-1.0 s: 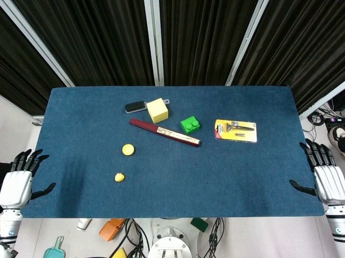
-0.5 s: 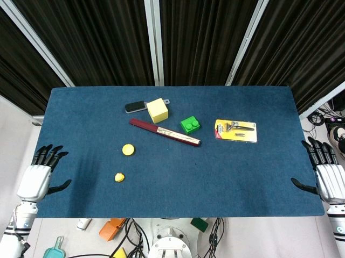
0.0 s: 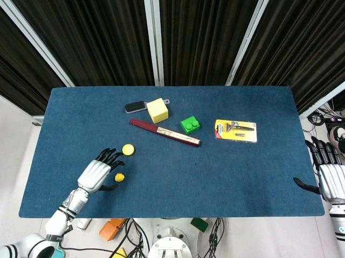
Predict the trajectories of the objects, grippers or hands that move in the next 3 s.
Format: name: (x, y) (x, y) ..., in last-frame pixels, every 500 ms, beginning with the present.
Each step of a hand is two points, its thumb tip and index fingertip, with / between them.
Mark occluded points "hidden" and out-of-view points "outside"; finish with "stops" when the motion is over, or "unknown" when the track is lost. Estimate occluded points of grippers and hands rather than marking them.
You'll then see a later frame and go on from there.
small yellow toy duck: (120, 177) (120, 177) (120, 177) (119, 170) (127, 150) stops
left robot hand: (118, 185)/(125, 164) (122, 183)/(128, 167) (120, 182)/(123, 170) (119, 175)/(121, 164) (127, 155)/(128, 146) (129, 154)/(131, 144) (129, 153)/(132, 141)
right robot hand: (294, 178)/(305, 141) (295, 179)/(307, 142) (294, 180)/(306, 142) (294, 180)/(306, 143) (296, 181)/(309, 144) stops

